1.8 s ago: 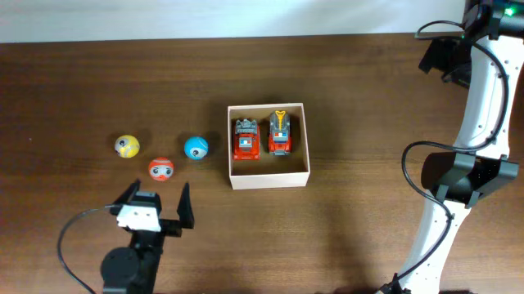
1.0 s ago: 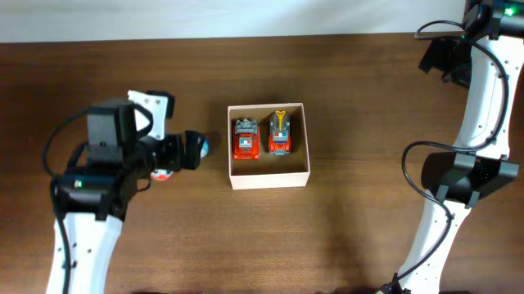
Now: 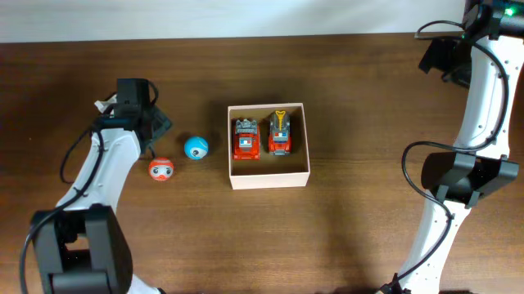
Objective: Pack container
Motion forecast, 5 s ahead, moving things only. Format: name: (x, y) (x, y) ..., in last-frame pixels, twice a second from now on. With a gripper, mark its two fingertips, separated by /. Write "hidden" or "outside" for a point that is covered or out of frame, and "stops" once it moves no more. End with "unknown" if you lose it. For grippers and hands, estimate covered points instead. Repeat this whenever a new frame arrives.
yellow ball: hidden (127, 146) (127, 146) (129, 147) (133, 147) (142, 112) (202, 128) (233, 144) (246, 159) (257, 167) (271, 170)
robot's left gripper: (124, 149)/(154, 124) (95, 155)/(127, 133) (108, 153)/(141, 138) (125, 151)/(136, 147) (130, 150)/(140, 145) (138, 115)/(149, 112) (199, 128)/(210, 130) (229, 140)/(239, 145) (233, 153)/(242, 158) (228, 149)/(247, 157) (190, 122)/(213, 126)

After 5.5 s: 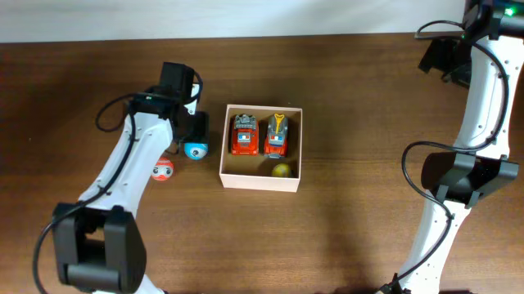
blue ball: (196, 148) (196, 149) (195, 152) (195, 131) (226, 138) (254, 146) (253, 152) (245, 158) (237, 163) stops
robot's left gripper: (180, 132)/(203, 133) (188, 144)/(208, 144) (191, 148)/(203, 149) (188, 124)/(201, 125) (228, 131)/(239, 134) (262, 138)/(274, 146) (255, 134)/(277, 148) (241, 129)/(262, 142) (165, 125)/(191, 123) (142, 148)/(175, 142) (143, 165)/(182, 159)

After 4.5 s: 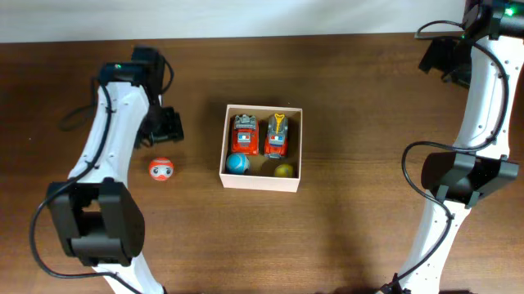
red ball: (161, 169) (161, 169) (161, 169) (165, 170) (173, 165) (206, 137) (244, 139) (262, 158) (262, 169) stops
robot's left gripper: (142, 148)/(175, 142) (143, 165)/(182, 159) (149, 168)/(183, 163) (157, 172)/(177, 169) (166, 170)/(180, 167) (200, 126)/(213, 125) (249, 135)/(260, 140) (251, 140)/(268, 151) (247, 136)/(271, 152) (223, 128)/(258, 143) (163, 114)/(205, 111)

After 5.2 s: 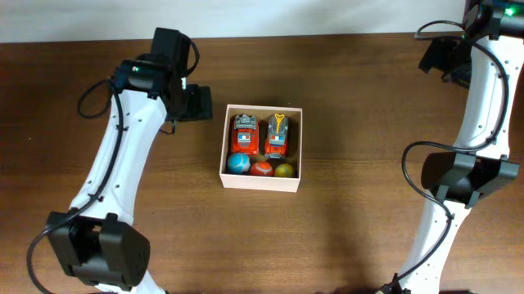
robot's left gripper: (161, 115)/(203, 111) (136, 130)/(179, 121) (68, 92)/(119, 72) (105, 141)/(156, 138) (126, 174)/(173, 176) (133, 182)/(178, 184) stops
robot's right gripper: (429, 71)/(469, 89) (428, 71)/(469, 89) (428, 71)/(469, 89) (428, 71)/(469, 89) (428, 71)/(469, 89) (429, 71)/(469, 89) (429, 71)/(469, 89) (429, 71)/(469, 89) (427, 71)/(468, 88) (440, 34)/(494, 56) (466, 65)/outside

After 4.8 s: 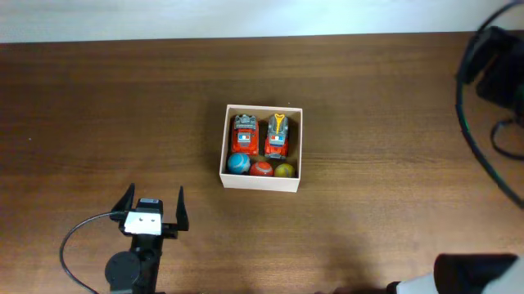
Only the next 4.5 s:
robot's right gripper: (468, 42)/outside (459, 67)/(519, 91) (415, 87)/(461, 103) (407, 141)/(448, 150) (393, 165)/(433, 169) (370, 175)/(410, 177) (364, 180)/(406, 178) stops

